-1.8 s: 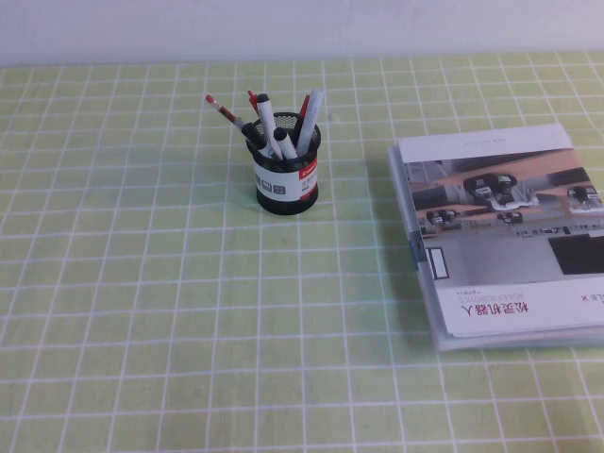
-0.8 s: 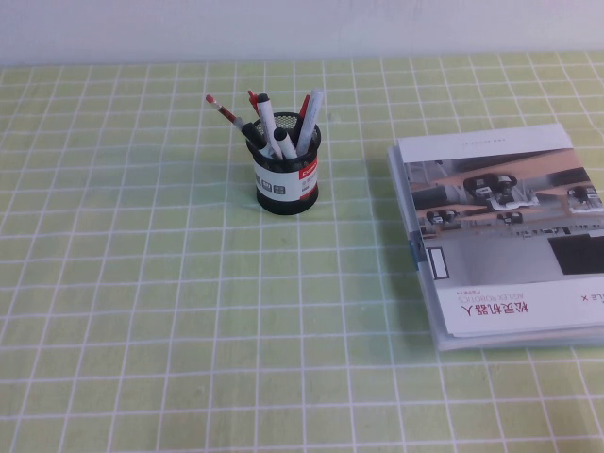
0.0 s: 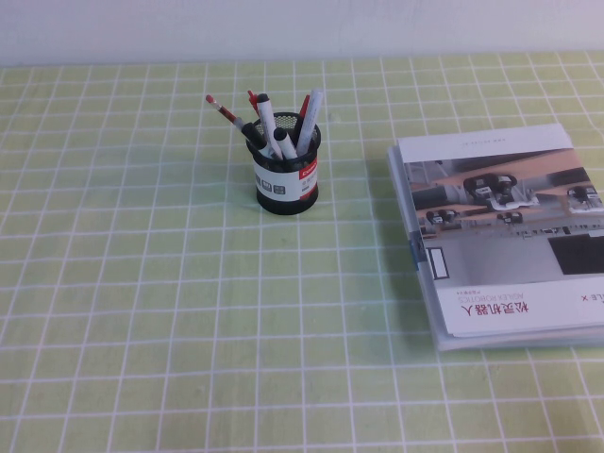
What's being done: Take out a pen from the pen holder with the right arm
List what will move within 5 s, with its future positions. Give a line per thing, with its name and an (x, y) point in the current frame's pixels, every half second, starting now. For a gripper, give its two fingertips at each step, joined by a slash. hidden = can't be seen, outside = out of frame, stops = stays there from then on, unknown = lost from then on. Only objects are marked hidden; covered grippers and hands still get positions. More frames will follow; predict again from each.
black robot gripper: outside outside outside outside (350, 200)/(388, 176) (312, 179)/(350, 156) (279, 159)/(316, 138) (271, 150)/(306, 131) (271, 147)/(299, 131) (272, 144)/(291, 134) (273, 143)/(284, 136)

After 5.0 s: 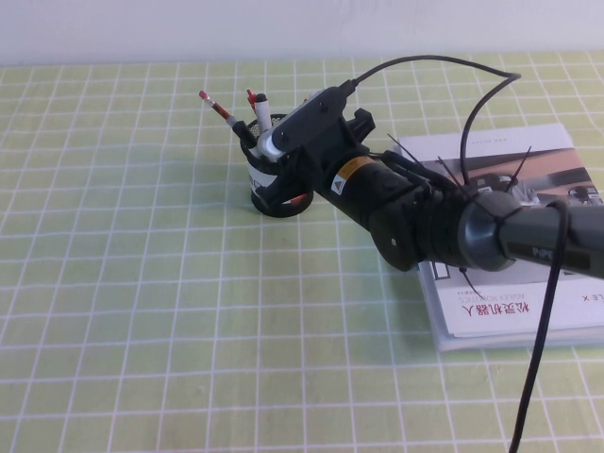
white marker with black cap: hidden (289, 125) (352, 138) (366, 226) (375, 280) (373, 282) (367, 284) stops
black robot gripper: (273, 143)/(284, 136) (285, 87)/(297, 81) (343, 91)/(357, 86) (353, 180)/(369, 175) (356, 237)/(374, 231) (351, 243)/(374, 237) (375, 238)/(402, 234) (431, 226)/(457, 222) outside outside outside

